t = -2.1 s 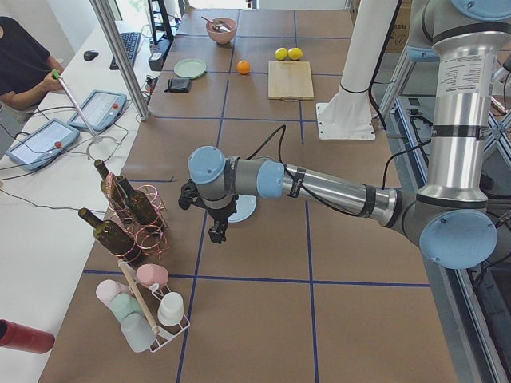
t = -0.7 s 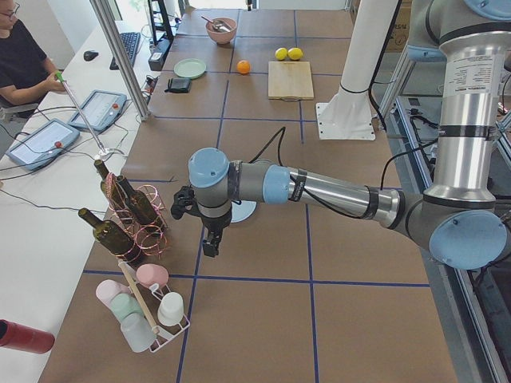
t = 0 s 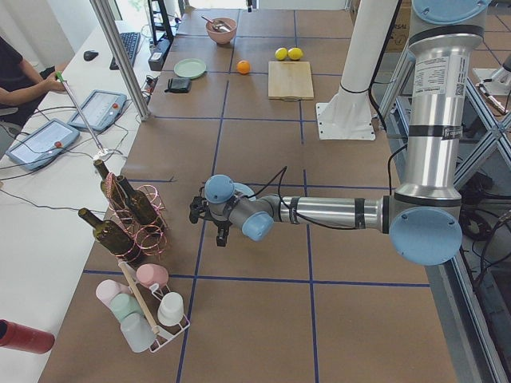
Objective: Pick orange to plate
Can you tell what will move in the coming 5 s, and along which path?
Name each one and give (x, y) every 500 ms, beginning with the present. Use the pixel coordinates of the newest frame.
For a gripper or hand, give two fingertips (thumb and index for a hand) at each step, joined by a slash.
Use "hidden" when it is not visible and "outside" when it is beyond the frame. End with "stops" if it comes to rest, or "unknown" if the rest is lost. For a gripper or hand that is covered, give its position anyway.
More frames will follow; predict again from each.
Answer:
light blue plate: (234, 205) (234, 205) (234, 205) (234, 205) (235, 204) (235, 203) (237, 161) (241, 126) (247, 109) (249, 110) (250, 113)
person's right hand: (58, 73)/(64, 82) (58, 74)/(63, 82) (57, 76)/(64, 85) (53, 83)/(59, 90) (49, 90)/(54, 96) (45, 96)/(48, 101) (36, 84)/(37, 93) (36, 82)/(34, 93) (40, 90)/(38, 100) (37, 87)/(35, 97) (30, 79)/(29, 90)
person's left hand: (61, 69)/(65, 73) (49, 79)/(53, 85) (54, 74)/(58, 80) (56, 73)/(58, 79) (57, 73)/(58, 79) (58, 73)/(58, 80) (34, 76)/(31, 86) (28, 83)/(24, 94) (37, 90)/(35, 99) (33, 87)/(29, 96) (22, 81)/(16, 90)
robot's left gripper: (224, 240)/(228, 218) (226, 234)/(229, 213) (227, 232)/(231, 212) (228, 232)/(231, 213) (231, 229)/(235, 213) (233, 221)/(234, 220) (231, 188)/(231, 187) (241, 136)/(241, 136) (245, 125)/(245, 125) (249, 126)/(249, 120) (249, 126)/(249, 109)
robot's right gripper: (250, 11)/(248, 5) (250, 12)/(248, 6) (250, 12)/(248, 7) (250, 13)/(248, 7) (250, 13)/(249, 8) (250, 13)/(249, 8) (250, 13)/(248, 8) (250, 13)/(248, 8) (250, 13)/(247, 9) (249, 17)/(247, 13) (245, 37)/(245, 30)

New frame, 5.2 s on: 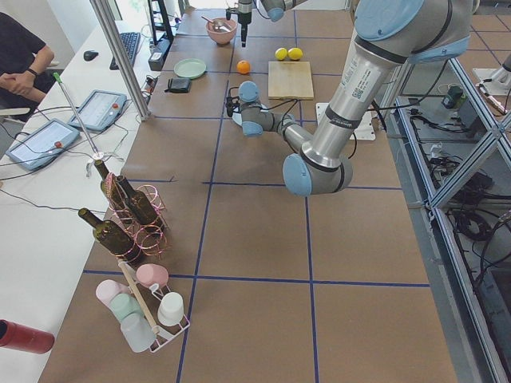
orange: (244, 67) (244, 67) (244, 67) (244, 67) (244, 67) (244, 72) (244, 80) (246, 94) (249, 106) (250, 111) (250, 111)
person's right hand: (28, 77)/(27, 87) (32, 82)/(30, 92) (36, 87)/(34, 96) (39, 92)/(37, 101) (38, 91)/(36, 100) (37, 90)/(35, 100) (36, 90)/(35, 99) (36, 90)/(36, 100) (46, 79)/(49, 86) (61, 66)/(67, 69) (73, 63)/(79, 63)
person's left hand: (18, 78)/(12, 88) (24, 82)/(18, 92) (29, 86)/(25, 96) (34, 90)/(31, 100) (33, 89)/(29, 99) (31, 88)/(29, 98) (30, 88)/(29, 98) (30, 88)/(30, 99) (43, 77)/(45, 83) (55, 65)/(60, 68) outside
robot's left gripper: (250, 125)/(250, 108) (251, 124)/(250, 106) (251, 124)/(250, 106) (251, 123)/(250, 106) (251, 123)/(250, 105) (251, 122)/(251, 105) (256, 115)/(256, 97) (256, 115)/(256, 96) (256, 115)/(256, 97) (253, 113)/(253, 94) (239, 127)/(241, 106)
robot's right gripper: (244, 46)/(244, 39) (243, 59)/(244, 51) (243, 64)/(244, 55) (242, 68)/(244, 59) (242, 71)/(244, 62) (243, 72)/(244, 64) (239, 81)/(241, 75) (243, 102)/(247, 96) (246, 110)/(250, 104) (247, 113)/(251, 106) (243, 94)/(249, 88)

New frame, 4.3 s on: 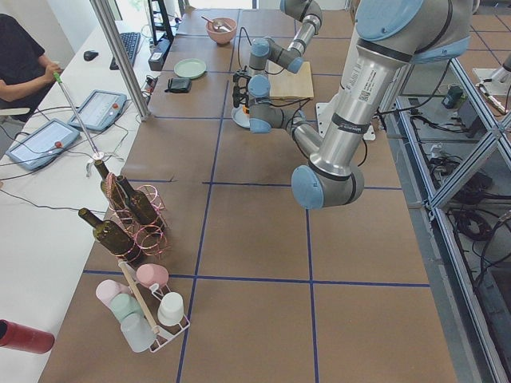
person's right hand: (56, 68)/(61, 71) (68, 64)/(74, 65) (81, 61)/(87, 59) (93, 57)/(99, 53) (104, 51)/(111, 48) (115, 45)/(123, 42) (117, 41)/(126, 38) (106, 44)/(115, 41) (99, 51)/(107, 48) (93, 57)/(101, 54) (93, 57)/(101, 54)
robot's left gripper: (255, 115)/(256, 96) (246, 117)/(247, 97) (227, 147)/(233, 125) (207, 193)/(220, 173) (194, 241)/(211, 217) (215, 262)/(225, 234) (219, 263)/(229, 236) (221, 256)/(231, 229) (219, 251)/(230, 224) stops
robot's right gripper: (247, 113)/(251, 106) (246, 107)/(250, 100) (239, 66)/(245, 63) (240, 33)/(242, 28) (247, 7)/(246, 0) (255, 3)/outside stops

